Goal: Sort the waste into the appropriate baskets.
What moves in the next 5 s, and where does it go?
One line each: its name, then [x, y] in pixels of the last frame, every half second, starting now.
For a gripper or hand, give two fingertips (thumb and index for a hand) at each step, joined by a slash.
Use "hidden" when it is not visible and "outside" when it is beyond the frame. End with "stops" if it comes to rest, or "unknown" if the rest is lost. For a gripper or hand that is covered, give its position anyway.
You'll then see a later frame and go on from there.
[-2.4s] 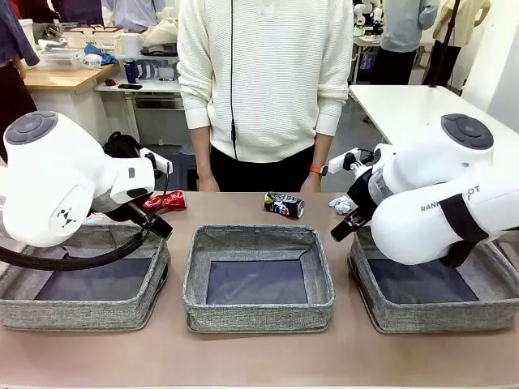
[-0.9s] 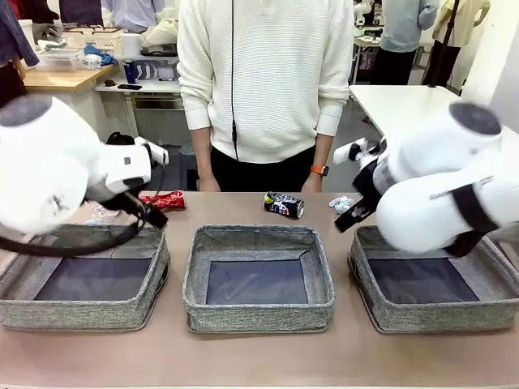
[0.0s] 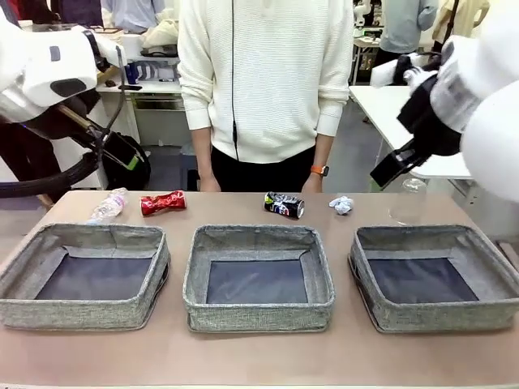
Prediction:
hand on the right: [303, 197]/[310, 207] [303, 197]/[310, 207] [303, 197]/[310, 207] [299, 186]/[302, 194] [295, 174]/[294, 182] [284, 165]/[290, 180] [273, 155]/[287, 178] stops
robot's left gripper: [131, 161]/[93, 140] [106, 163]/[95, 166] outside/[23, 149] outside outside stops
robot's right gripper: [415, 163]/[377, 184] [424, 172]/[396, 159] [435, 116]/[451, 56] [448, 130]/[467, 76] [452, 123]/[475, 67] [452, 124]/[475, 67] [452, 124]/[475, 67] [453, 124]/[475, 67] [402, 158]/[390, 125] [377, 170]/[351, 171] [373, 170]/[348, 171]

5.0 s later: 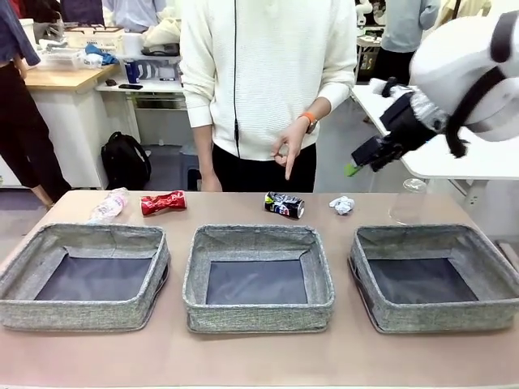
black Pepsi can: [284, 205] [284, 205] [284, 205] [284, 205] [284, 204] [285, 203] [285, 203] [284, 204] [284, 206] [319, 188] [342, 177]
hand on the left: [221, 196]/[214, 206] [221, 196]/[214, 206] [221, 196]/[214, 206] [221, 196]/[214, 206] [220, 197]/[213, 206] [220, 197]/[213, 207] [220, 197]/[213, 207] [220, 197]/[213, 207] [220, 197]/[213, 207] [215, 198]/[209, 208] [201, 199]/[195, 208]
hand on the right: [272, 156]/[287, 180] [272, 156]/[287, 180] [273, 156]/[287, 180] [273, 156]/[286, 180] [273, 156]/[286, 180] [273, 156]/[285, 181] [273, 156]/[285, 181] [273, 156]/[285, 180] [273, 156]/[285, 180] [285, 176]/[285, 185] [294, 193]/[298, 202]
robot's right gripper: [373, 170]/[348, 171] [334, 173]/[315, 182] [312, 188]/[297, 198] [304, 194]/[290, 205] [298, 196]/[284, 207] [293, 197]/[280, 208] [284, 206]/[283, 207] [286, 204]/[281, 210] [286, 205]/[281, 210] [316, 196]/[311, 198] [350, 173]/[338, 174]

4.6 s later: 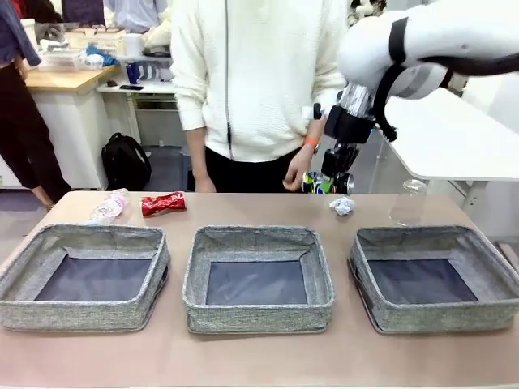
black Pepsi can: [328, 183] [345, 175] [335, 154] [300, 108] [274, 73] [267, 56] stops
hand on the left: [214, 199]/[208, 208] [198, 199]/[192, 208] [194, 199]/[189, 209] [198, 199]/[192, 209] [210, 199]/[203, 208] [218, 198]/[210, 208] [218, 198]/[211, 207] [221, 195]/[215, 204] [234, 182]/[234, 189] [179, 181]/[156, 192] [160, 187]/[129, 201]
hand on the right: [288, 181]/[285, 186] [296, 196]/[302, 206] [295, 197]/[301, 207] [294, 198]/[300, 208] [299, 199]/[305, 209] [305, 199]/[310, 209] stops
robot's right gripper: [328, 188]/[322, 191] [349, 177]/[337, 178] [346, 172]/[334, 173] [310, 114]/[291, 112] [276, 79]/[256, 77] [277, 64]/[256, 63] stops

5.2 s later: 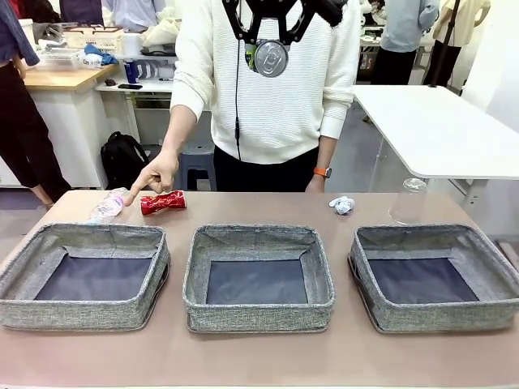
black Pepsi can: [267, 57] [205, 101] [143, 145] [109, 179] [93, 207] [95, 235] [108, 263] [114, 271] stops
hand on the left: [158, 190]/[126, 205] [157, 190]/[126, 204] [157, 190]/[125, 204] [156, 190]/[124, 204] [155, 192]/[123, 205] [155, 193]/[123, 207] [156, 195]/[124, 209] [159, 193]/[128, 208] [203, 174]/[200, 184] [203, 186]/[201, 195] [197, 198]/[191, 208]
hand on the right: [307, 200]/[312, 210] [306, 199]/[312, 209] [305, 199]/[311, 209] [305, 199]/[311, 209] [306, 199]/[311, 209] [306, 200]/[312, 209] [306, 200]/[312, 210] [306, 200]/[312, 210] [299, 200]/[306, 209] [290, 199]/[296, 209] [285, 198]/[291, 208]
robot's right gripper: [276, 67]/[256, 66] [259, 73]/[239, 72] [159, 142]/[140, 145] [127, 167]/[108, 173] [103, 200]/[87, 209] [95, 213]/[83, 224] [101, 201]/[74, 226] [103, 201]/[74, 226] [125, 180]/[90, 202] [211, 176]/[162, 182] [237, 189]/[189, 192]

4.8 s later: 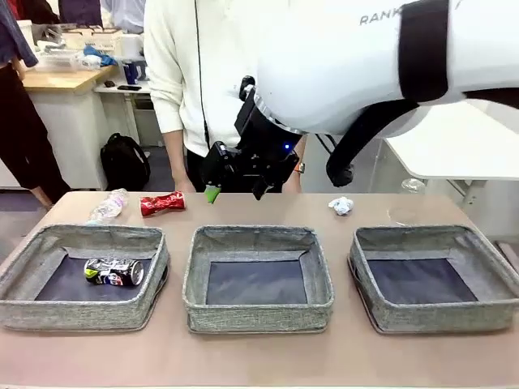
hand on the left: [195, 199]/[189, 208] [199, 198]/[193, 208] [204, 197]/[197, 207] [213, 197]/[205, 206] [218, 196]/[211, 206] [217, 196]/[210, 206] [217, 194]/[209, 202] [208, 180]/[193, 188] [195, 163]/[172, 176] stops
hand on the right: [284, 199]/[289, 208] [288, 198]/[294, 208] [292, 197]/[298, 207] [298, 197]/[305, 207] stops
robot's left gripper: outside outside outside/[14, 170] [44, 109]/[57, 159] [56, 114]/[66, 163] [57, 113]/[67, 162] [57, 113]/[67, 162] [57, 113]/[67, 162] [57, 113]/[67, 162] [58, 115]/[68, 163] [121, 166]/[111, 184]
robot's right gripper: [254, 196]/[208, 197] [251, 182]/[206, 177] [329, 179]/[301, 139] [408, 128]/[420, 68] [423, 176]/[436, 125] [429, 165]/[445, 112] stops

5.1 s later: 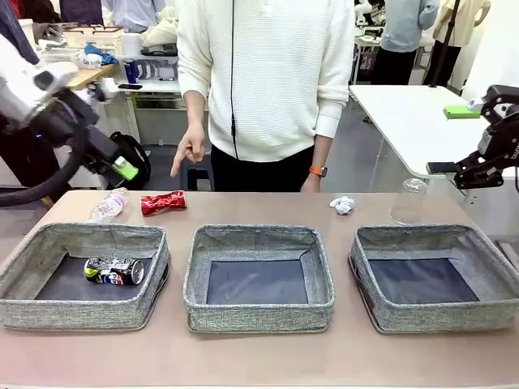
robot's left gripper: [130, 173]/[119, 183] [133, 195]/[129, 176] [129, 199]/[130, 178] [150, 186]/[153, 167] [150, 198]/[152, 180] [157, 216]/[159, 200] [160, 218]/[161, 202] [161, 216]/[161, 213] [162, 211]/[162, 210] [162, 212]/[162, 209] [153, 204]/[153, 201]

